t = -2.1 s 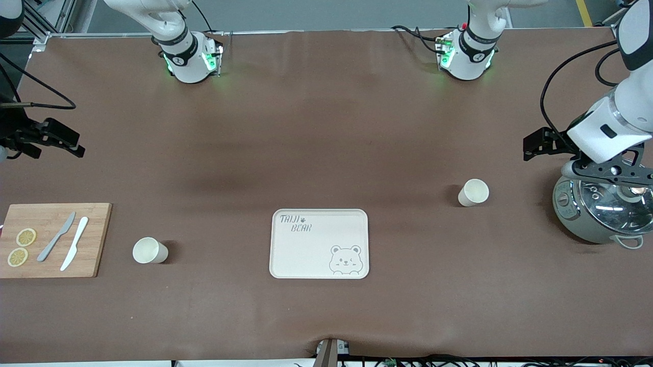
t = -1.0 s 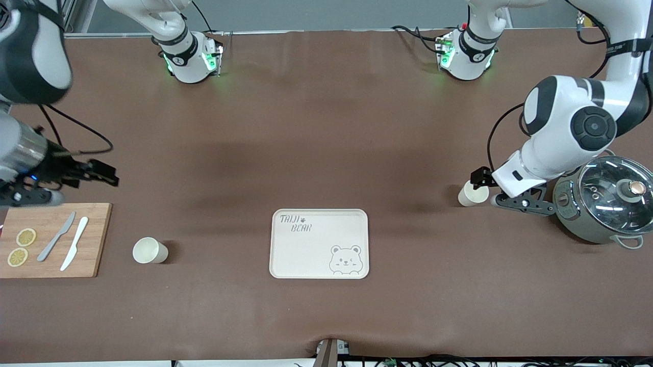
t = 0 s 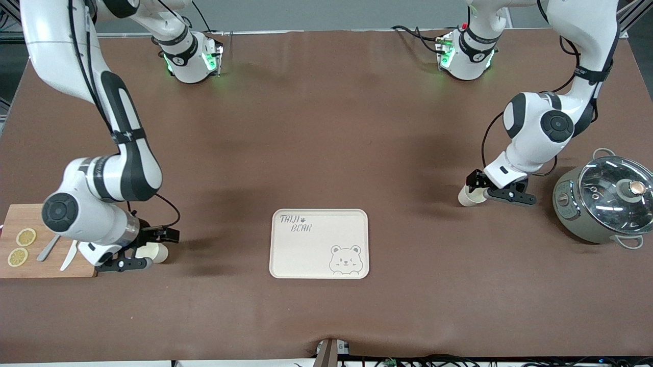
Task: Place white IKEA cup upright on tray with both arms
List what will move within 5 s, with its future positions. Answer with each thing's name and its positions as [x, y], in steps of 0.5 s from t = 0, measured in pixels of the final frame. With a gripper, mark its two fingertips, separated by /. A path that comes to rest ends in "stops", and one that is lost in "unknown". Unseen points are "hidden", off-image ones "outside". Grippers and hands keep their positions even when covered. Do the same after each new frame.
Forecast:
white cup: [150, 251] [150, 251] [150, 251] [152, 254] [163, 259] [203, 258] [247, 249] [283, 237] [284, 243] stops
white cup: [473, 193] [473, 193] [473, 193] [467, 199] [431, 207] [387, 222] [360, 229] [342, 235] [344, 240] stops
robot's left gripper: [471, 191]/[499, 197] [473, 193]/[501, 200] [482, 198]/[494, 201] [478, 205]/[479, 205] [444, 208]/[445, 208] [395, 225]/[396, 224] [367, 229]/[368, 229] [349, 236]/[350, 235] [350, 240]/[352, 240] stops
robot's right gripper: [145, 239]/[175, 237] [151, 249]/[180, 245] [148, 250]/[174, 245] [159, 250]/[161, 249] [167, 256]/[168, 256] [210, 257]/[211, 257] [256, 246]/[257, 246] [286, 238]/[287, 237] [291, 238]/[292, 238] [287, 240]/[297, 237] [277, 246]/[305, 238]

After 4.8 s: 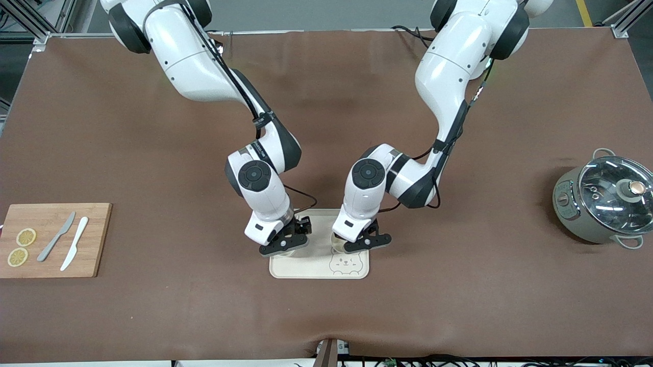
robot's left gripper: [352, 240]/[353, 240] [344, 242]/[359, 238] [371, 235]/[403, 227] [465, 249]/[500, 246] [483, 249]/[518, 250] [534, 195]/[578, 199] [543, 139]/[588, 145] [542, 129]/[587, 136] [541, 130]/[585, 137] [539, 135]/[583, 142] [539, 135]/[583, 142]
robot's right gripper: [282, 243]/[302, 237] [273, 249]/[302, 242] [230, 257]/[262, 254] [173, 254]/[207, 256] [110, 239]/[145, 245] [57, 206]/[95, 212] [20, 179]/[60, 182] [28, 160]/[67, 162] [15, 148]/[58, 148] stops

